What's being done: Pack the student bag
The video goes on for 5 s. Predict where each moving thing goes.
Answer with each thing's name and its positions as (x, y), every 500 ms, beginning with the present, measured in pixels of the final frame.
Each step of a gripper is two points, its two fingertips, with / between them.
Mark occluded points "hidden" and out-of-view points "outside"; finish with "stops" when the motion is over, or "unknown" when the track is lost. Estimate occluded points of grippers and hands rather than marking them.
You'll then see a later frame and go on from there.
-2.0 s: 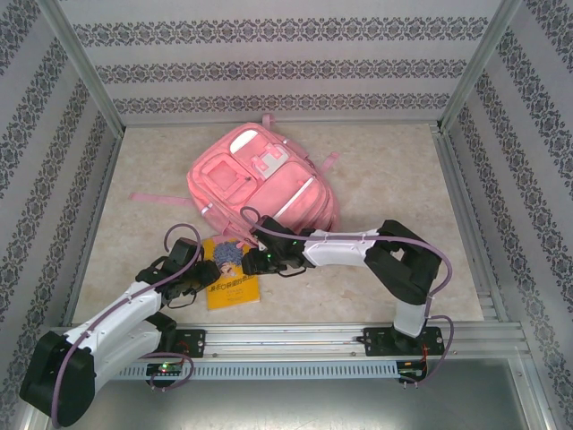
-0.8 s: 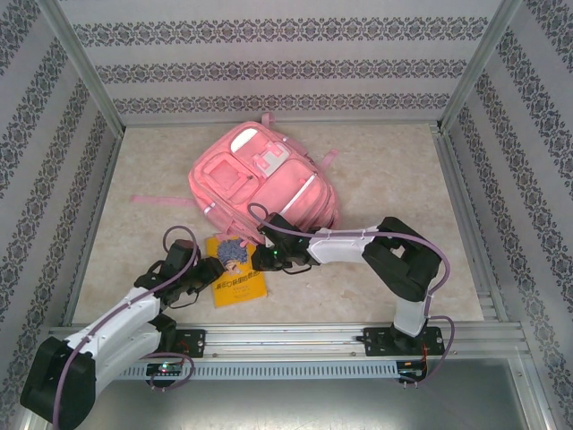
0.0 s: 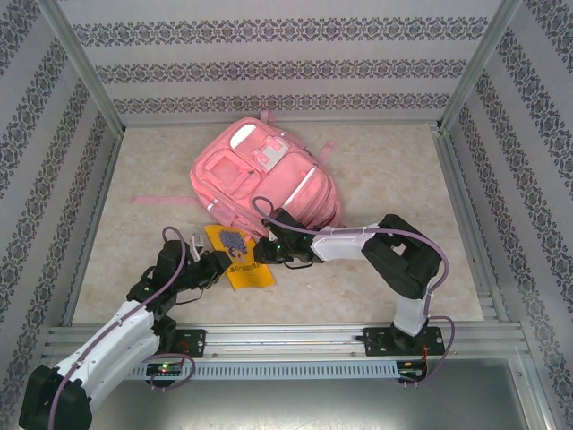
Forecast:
yellow book: (239, 257) (229, 254) (242, 242) (254, 229) (263, 225) (268, 226) (262, 211) (255, 196) (252, 188) (252, 190) (280, 190)
robot's left gripper: (231, 263)/(234, 260) (222, 259)/(224, 257) (224, 248)/(227, 248) (242, 236)/(242, 236) (244, 237)/(245, 236) (253, 228)/(254, 227) (251, 222)/(251, 222) (241, 200)/(242, 199) (240, 196)/(240, 195) (242, 199)/(242, 198) (245, 203)/(246, 201)
robot's right gripper: (256, 257)/(259, 258) (261, 261)/(273, 261) (260, 233)/(278, 233) (266, 223)/(273, 226) (274, 221)/(275, 221) (281, 221)/(282, 222) (286, 218)/(288, 220) (285, 220)/(285, 223) (279, 209)/(280, 211) (274, 201)/(276, 203) (281, 204)/(282, 205)

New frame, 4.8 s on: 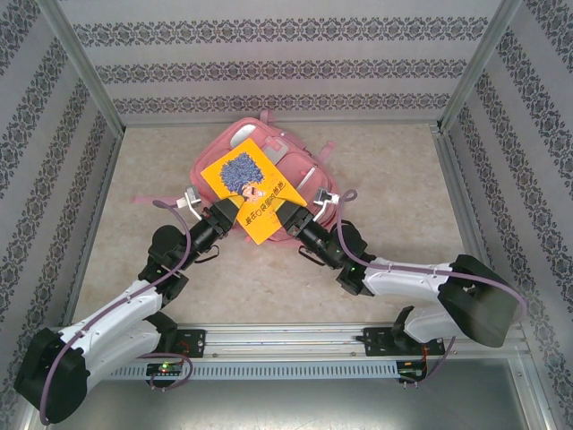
pink backpack: (266, 181) (266, 181) (266, 181) (267, 183) (268, 186) (270, 191) (268, 201) (267, 205) stops
yellow book: (253, 191) (320, 190) (358, 217) (360, 221) (362, 226) (359, 227) (344, 229) (338, 229) stops
robot's left gripper: (242, 199)/(242, 198) (248, 198)/(253, 196) (276, 183)/(288, 184) (291, 193)/(303, 195) (298, 196)/(298, 196) (292, 184)/(292, 184) (284, 194)/(285, 194) (280, 209)/(293, 215) (312, 224)/(328, 237) (310, 225)/(326, 239) (311, 232)/(327, 246)
robot's right gripper: (274, 200)/(275, 201) (333, 201)/(335, 203) (367, 224)/(370, 226) (372, 232)/(375, 234) (376, 234)/(379, 236) (373, 235)/(375, 236) (362, 234)/(364, 236) (353, 232)/(353, 235) stops

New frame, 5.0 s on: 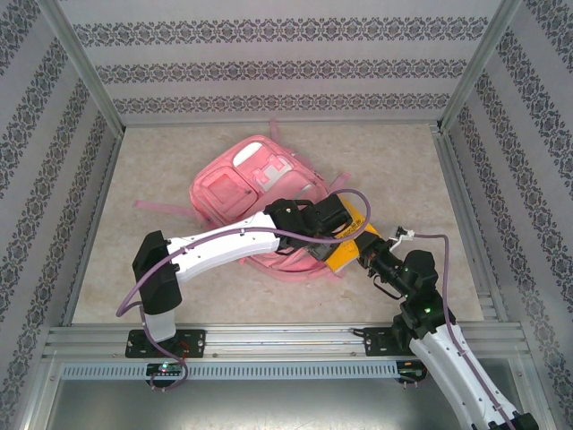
yellow book: (337, 229) (337, 229) (335, 231) (326, 237) (308, 225) (290, 213) (273, 203) (262, 198) hidden hidden hidden
robot's left gripper: (311, 232)/(327, 246) (310, 237)/(314, 240) (293, 207)/(293, 207) (272, 190)/(272, 190) (275, 191)/(275, 191) (277, 193)/(277, 193) (278, 187)/(278, 187) (282, 189)/(282, 189) (288, 190)/(288, 190) stops
robot's right gripper: (350, 234)/(350, 236) (350, 235)/(350, 238) (349, 236)/(349, 239) (342, 247)/(343, 249) (317, 243)/(318, 245) (305, 216)/(306, 219) (292, 207)/(294, 210) (270, 200)/(271, 203) (254, 188)/(255, 190) (256, 187)/(264, 197) (279, 210)/(288, 217)

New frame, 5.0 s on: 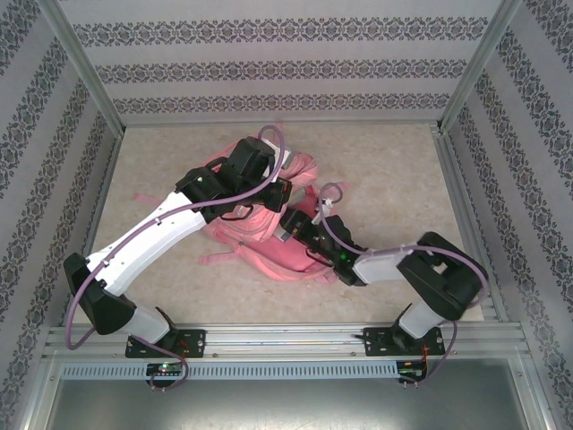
pink backpack: (265, 206) (266, 206) (268, 203) (268, 203) (268, 202) (269, 202) (270, 200) (272, 198) (273, 197) stops
robot's left gripper: (287, 190)/(287, 190) (303, 213)/(303, 213) (320, 215)/(331, 219) (245, 211)/(263, 207) (224, 237)/(239, 228) (232, 227)/(240, 221) (237, 218)/(237, 218) (238, 214)/(238, 214) (242, 211)/(242, 211) stops
robot's right gripper: (280, 211)/(288, 217) (336, 228)/(341, 229) (333, 248)/(341, 248) (298, 252)/(307, 250) (298, 248)/(306, 248) (287, 254)/(296, 254) (266, 259)/(277, 256) (256, 254)/(266, 253) (255, 258)/(271, 257) (263, 243)/(268, 243) (275, 242)/(275, 242)

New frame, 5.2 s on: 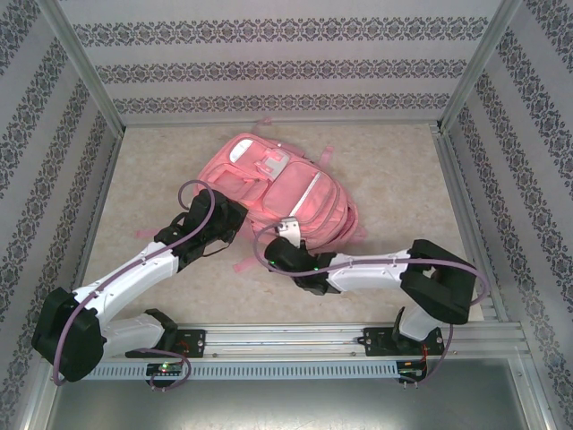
pink backpack: (277, 193) (277, 193) (276, 193) (275, 192) (273, 190) (272, 189) (272, 189) (269, 190) (264, 192) (261, 194) (261, 195)
robot's left gripper: (245, 211)/(245, 210) (245, 213)/(245, 213) (245, 213)/(245, 212) (246, 213)/(246, 213) (244, 214)/(244, 214) (243, 215)/(243, 215) (242, 216)/(242, 216) (243, 209)/(255, 202) (218, 227)/(234, 216) (228, 255)/(241, 244) (244, 243)/(255, 234)
robot's right gripper: (278, 244)/(278, 244) (290, 245)/(290, 245) (284, 251)/(293, 247) (276, 240)/(284, 238) (285, 237)/(285, 237) (301, 240)/(302, 240) (312, 240)/(313, 240) (305, 254)/(305, 253) (267, 262)/(268, 262) (259, 266)/(260, 266) (258, 266)/(259, 266)

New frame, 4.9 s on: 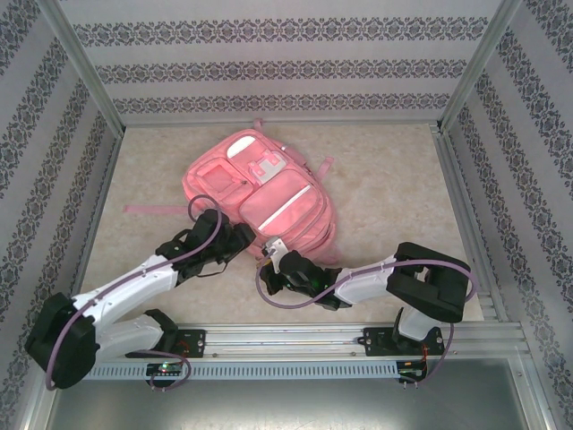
pink backpack: (261, 195) (260, 195) (258, 195) (253, 196) (248, 197) (248, 197) (247, 197) (244, 198) (237, 199) stops
robot's left gripper: (241, 244)/(252, 235) (249, 237)/(250, 236) (239, 235)/(240, 235) (214, 230)/(221, 226) (202, 258)/(214, 245) (227, 259)/(234, 250) (226, 252)/(226, 252) (219, 249)/(219, 249) (195, 246)/(208, 236) (205, 267)/(216, 254) (210, 263)/(211, 263)
robot's right gripper: (259, 266)/(259, 266) (261, 266)/(261, 265) (280, 269)/(281, 268) (273, 267)/(273, 267) (246, 272)/(246, 272) (245, 271)/(246, 271) (256, 271)/(256, 271) (284, 261)/(285, 261) (259, 269)/(259, 268) (241, 273)/(241, 273) (244, 273)/(244, 272)

